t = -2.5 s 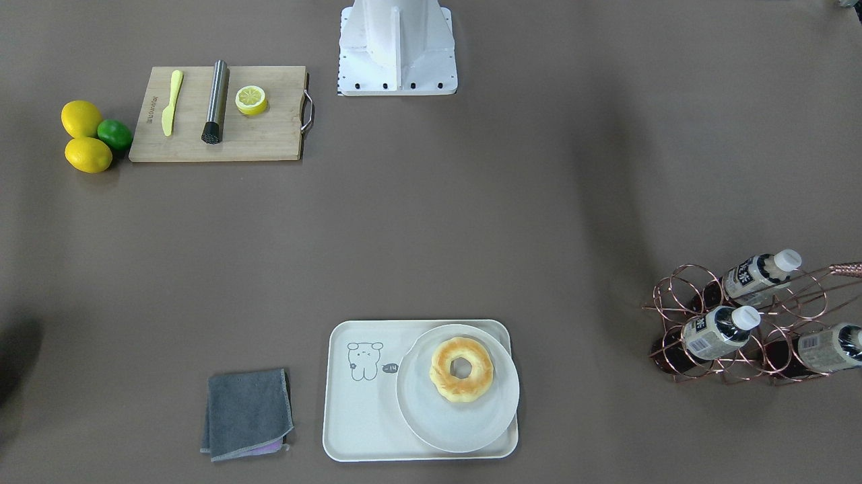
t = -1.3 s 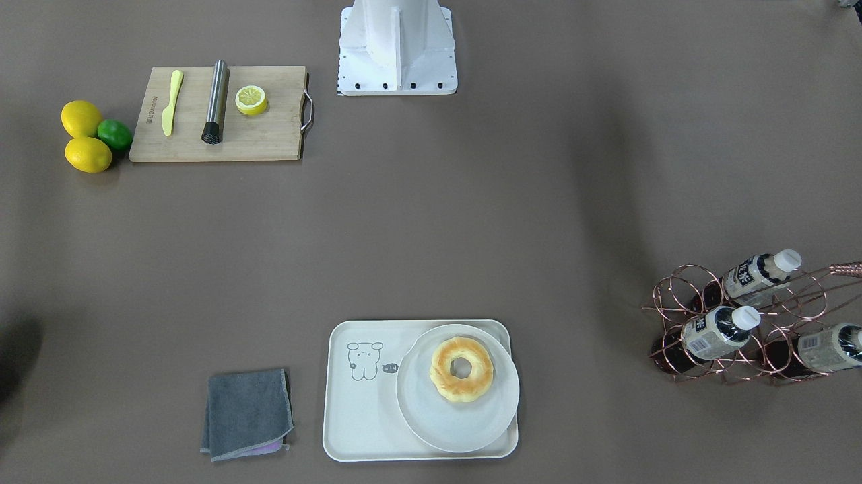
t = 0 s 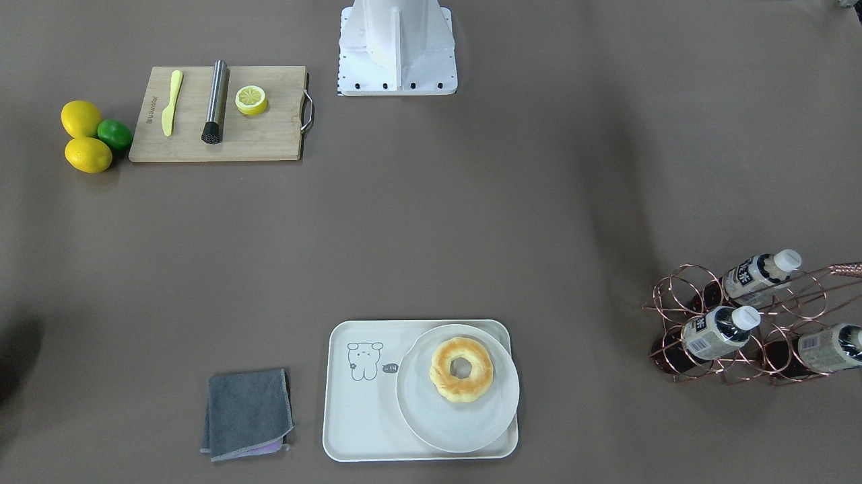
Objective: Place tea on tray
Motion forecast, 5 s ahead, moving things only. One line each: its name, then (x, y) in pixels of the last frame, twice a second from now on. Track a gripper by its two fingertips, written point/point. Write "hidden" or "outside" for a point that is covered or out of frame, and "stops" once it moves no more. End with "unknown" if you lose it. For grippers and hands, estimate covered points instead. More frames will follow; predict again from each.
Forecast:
robot's left gripper: outside outside outside/(859, 163) (821, 189)/(768, 180) (798, 230)/(745, 222) (814, 245)/(757, 239) (821, 249)/(763, 244) (818, 254)/(760, 249) (815, 266)/(758, 261) (817, 266)/(762, 259) (813, 265)/(766, 259)

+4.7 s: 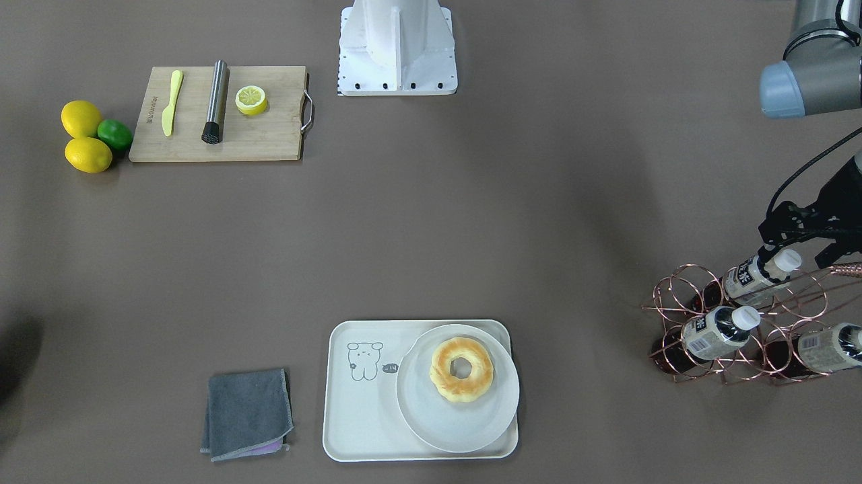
tea bottle with white cap: (745, 282) (759, 278) (773, 274) (786, 268) (782, 228) (778, 188) (673, 165) (559, 143) (483, 139) (445, 154) (408, 169)
robot's left gripper: (817, 265)/(763, 258) (801, 266)/(772, 262) (810, 264)/(788, 261) (854, 238)/(831, 235) outside (835, 142)/(811, 139) (722, 121)/(699, 120) (593, 98)/(571, 99) (483, 104)/(463, 105) (438, 116)/(418, 117) (416, 139)/(397, 140)

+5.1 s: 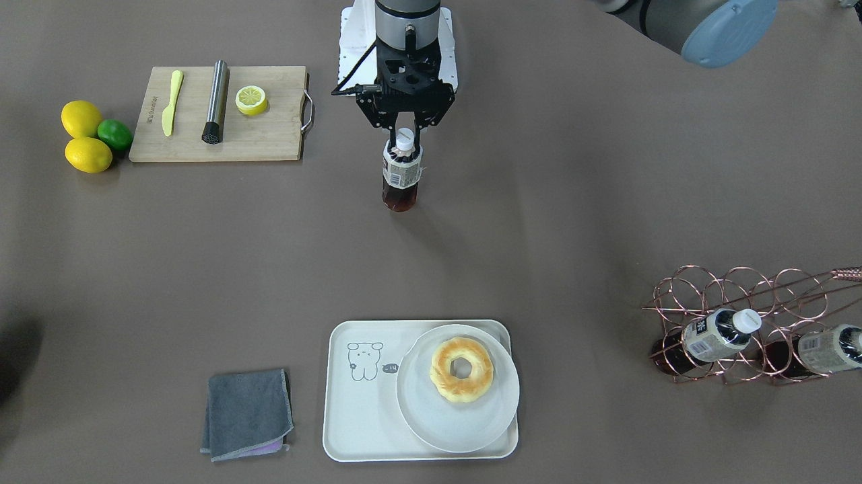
tea bottle with white cap: (401, 172) (408, 183) stops
robot's left gripper: (417, 143)/(397, 143) (422, 153)/(402, 154) (426, 156)/(406, 157) (428, 159)/(407, 160) (460, 153)/(405, 150) (558, 160)/(499, 152) (653, 160)/(593, 156) (694, 177)/(633, 177) (772, 184)/(709, 188) outside/(815, 167) outside
robot's right gripper: outside outside outside outside outside outside outside outside (121, 205)/(55, 211) (234, 178)/(171, 183) (322, 141)/(263, 145)

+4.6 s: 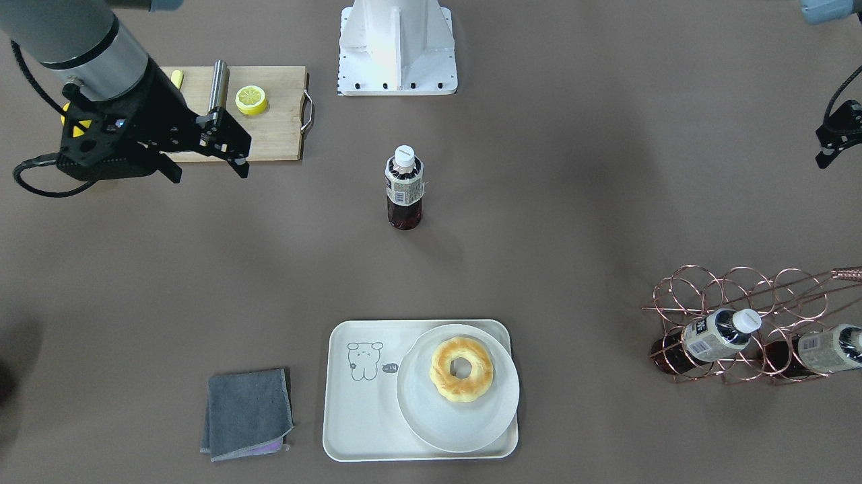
tea bottle with white cap: (405, 190) (405, 190) (405, 190) (405, 190) (405, 190) (404, 191) (403, 192) (400, 195) (364, 242) (334, 292) (335, 352)
robot's left gripper: outside/(824, 164) outside outside outside outside outside outside outside outside outside outside
robot's right gripper: (244, 173)/(182, 178) (330, 138)/(272, 141) (382, 121)/(324, 123) (413, 129)/(356, 131) (431, 148)/(376, 147) (425, 158)/(377, 157) (414, 163)/(385, 162) (409, 166)/(389, 166) (382, 189)/(360, 188) (321, 292)/(296, 291) (325, 354)/(299, 353)

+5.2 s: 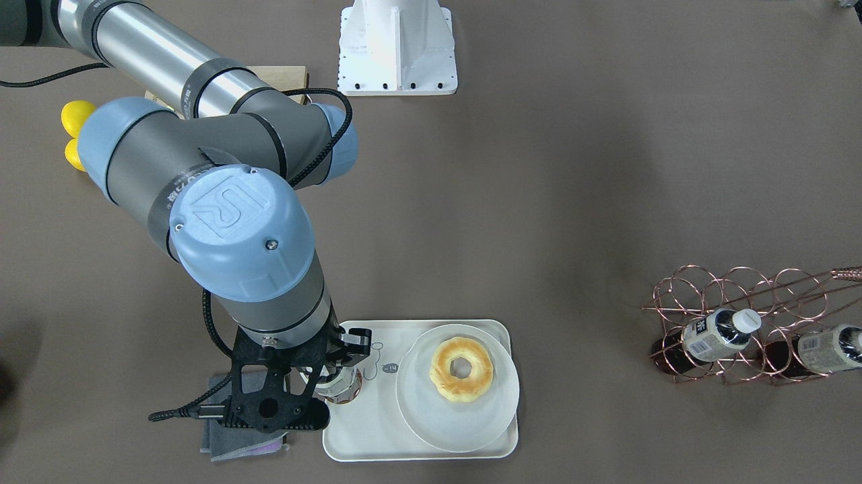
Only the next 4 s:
tea bottle with white cap: (335, 379) (342, 377) (349, 374) stops
robot's right gripper: (330, 365)/(305, 365) (351, 362)/(326, 363) (356, 362)/(327, 363) (369, 350)/(297, 350) (293, 237)/(217, 234) (92, 192)/(8, 197) outside outside outside

